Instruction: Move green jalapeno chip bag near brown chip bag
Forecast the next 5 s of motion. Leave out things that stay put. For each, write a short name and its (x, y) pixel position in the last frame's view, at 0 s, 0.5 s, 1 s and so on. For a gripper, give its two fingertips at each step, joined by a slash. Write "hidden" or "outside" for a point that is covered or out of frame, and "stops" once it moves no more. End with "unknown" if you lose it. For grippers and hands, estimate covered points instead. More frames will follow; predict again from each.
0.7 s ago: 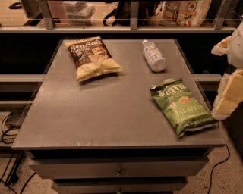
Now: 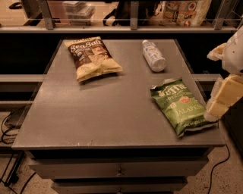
green jalapeno chip bag: (182, 107) (182, 107) (182, 106) (182, 105) (182, 99) (177, 90) (169, 81) (160, 75) (154, 75) (134, 69) (124, 65)
robot gripper: (208, 117)/(208, 56) (196, 121)/(198, 66) (190, 122)/(193, 78) (186, 121)/(189, 92) (185, 113)/(186, 100) (179, 102)/(181, 90) (172, 92)/(174, 81) (164, 85)/(165, 75) (157, 85)/(158, 75) (136, 79)/(137, 70) (126, 74)/(127, 65)

